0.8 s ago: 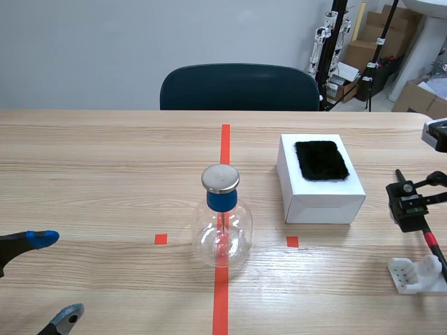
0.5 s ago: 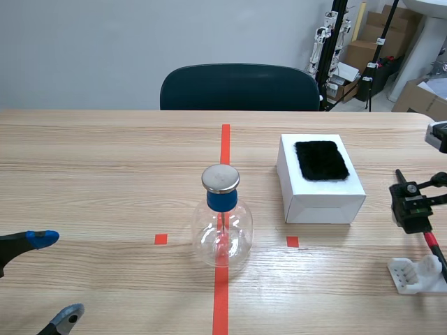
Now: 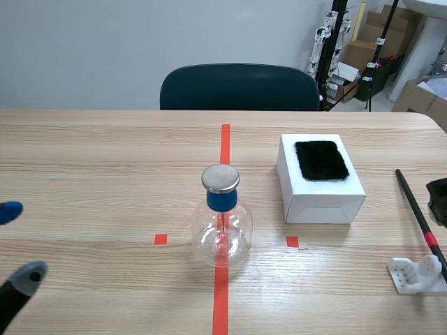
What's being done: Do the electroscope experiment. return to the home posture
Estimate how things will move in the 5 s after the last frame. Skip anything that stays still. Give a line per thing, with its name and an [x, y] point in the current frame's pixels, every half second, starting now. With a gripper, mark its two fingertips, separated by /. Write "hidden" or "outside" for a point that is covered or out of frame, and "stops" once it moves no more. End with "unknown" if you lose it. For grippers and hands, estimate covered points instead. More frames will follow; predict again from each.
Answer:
robot's left gripper: [23, 214]/[43, 265] outside outside/[32, 288] [11, 214]/[62, 315] [12, 219]/[61, 323] [12, 219]/[61, 323] [12, 219]/[61, 323] [11, 218]/[60, 322] [5, 212]/[55, 318] stops
robot's right gripper: [439, 213]/outside outside [375, 267]/[430, 207] [343, 298]/[384, 216] [348, 309]/[392, 222] [346, 299]/[392, 211] stops

